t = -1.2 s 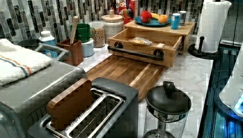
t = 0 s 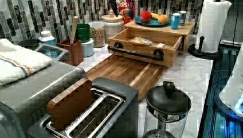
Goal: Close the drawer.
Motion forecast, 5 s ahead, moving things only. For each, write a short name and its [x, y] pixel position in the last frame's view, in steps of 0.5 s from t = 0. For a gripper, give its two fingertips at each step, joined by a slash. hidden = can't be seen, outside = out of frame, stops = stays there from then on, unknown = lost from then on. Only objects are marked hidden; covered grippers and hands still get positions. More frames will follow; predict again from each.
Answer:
wooden drawer with black handle: [146, 46] [146, 46] [146, 46] [146, 46] [146, 46] [148, 44] [151, 42] [154, 39] [158, 36] stops
black robot gripper: [117, 17]/[128, 9] [107, 25]/[121, 19] [108, 41]/[117, 37] [118, 53]/[120, 49] [125, 58]/[126, 55] [131, 56]/[131, 54] [135, 51]/[136, 49] [139, 46]/[139, 44] [143, 42]/[143, 40] stops

